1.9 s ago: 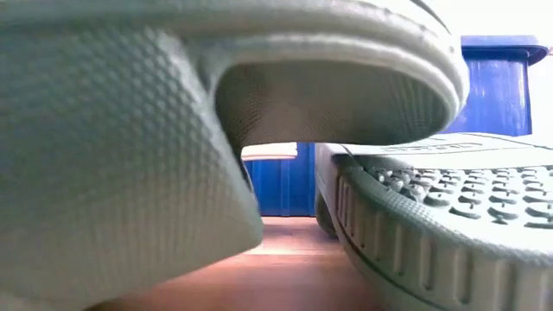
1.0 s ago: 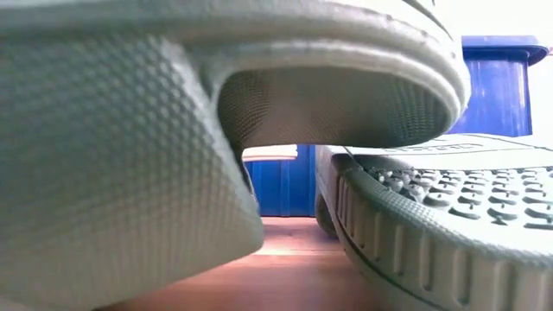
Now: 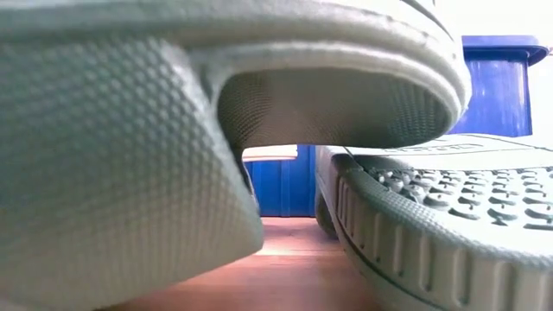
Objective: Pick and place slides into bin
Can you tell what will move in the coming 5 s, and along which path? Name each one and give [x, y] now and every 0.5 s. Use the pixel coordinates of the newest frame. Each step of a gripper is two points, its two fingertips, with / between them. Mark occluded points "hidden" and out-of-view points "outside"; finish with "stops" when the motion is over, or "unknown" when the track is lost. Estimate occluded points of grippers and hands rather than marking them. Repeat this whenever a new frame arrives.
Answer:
black gripper: outside outside outside outside outside outside outside outside [516, 31]/[551, 38] [491, 65]/[551, 73] [532, 78]/[551, 90]

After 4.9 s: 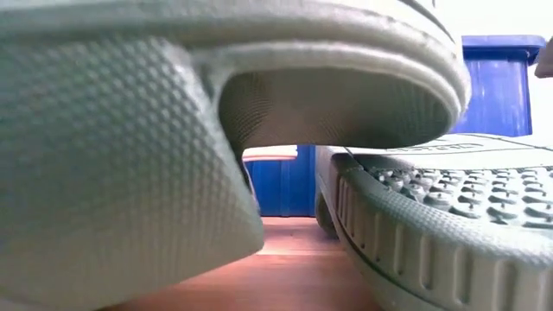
green slide sandal: [191, 128] [190, 126] [188, 125] [187, 124] [180, 117] [164, 109] [171, 124] [178, 122] [228, 135] [268, 154] [276, 163]
green slide sandal: [444, 216] [444, 217] [444, 217] [443, 218] [443, 216] [439, 182] [441, 212] [502, 94] hidden hidden hidden
black gripper: [537, 75]/[551, 86] [511, 91]/[551, 107] [486, 106]/[551, 127] [461, 122]/[551, 147] [451, 117]/[551, 147] [420, 104]/[551, 130] [435, 135]/[544, 143] outside outside outside outside

